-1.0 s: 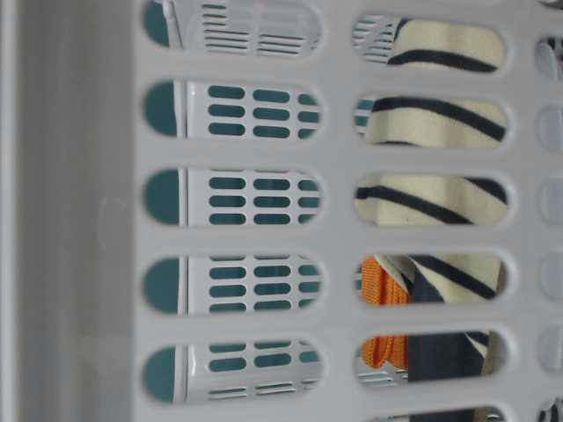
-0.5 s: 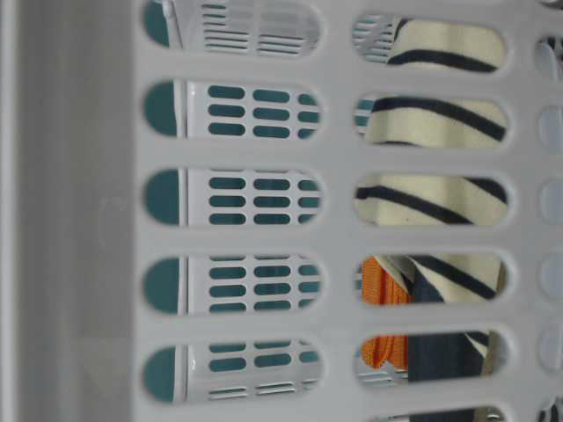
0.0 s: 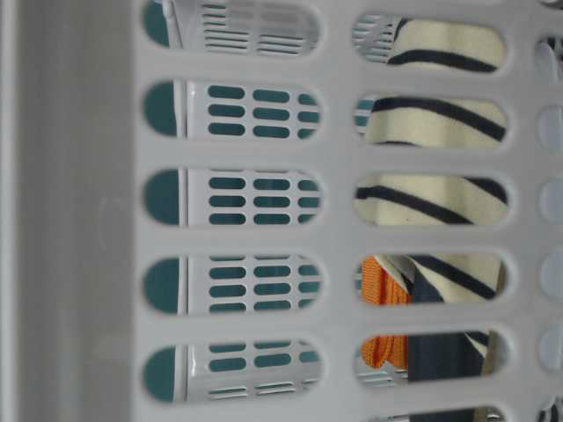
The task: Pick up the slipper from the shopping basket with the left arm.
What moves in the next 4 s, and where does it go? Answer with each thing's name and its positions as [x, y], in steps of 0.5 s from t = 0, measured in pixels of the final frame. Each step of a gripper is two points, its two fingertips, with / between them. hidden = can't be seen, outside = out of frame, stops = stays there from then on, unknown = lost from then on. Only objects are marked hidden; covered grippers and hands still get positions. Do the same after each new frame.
cream and navy striped slipper: [444, 224] [444, 224] [456, 227] [402, 220] [292, 212] [216, 214] [141, 215] stops
black robot gripper: outside [273, 179]/[277, 190] [473, 183]/[475, 192] [407, 176]/[411, 189] [271, 181]/[273, 192] [193, 182]/[196, 193] [116, 183]/[119, 193] stops

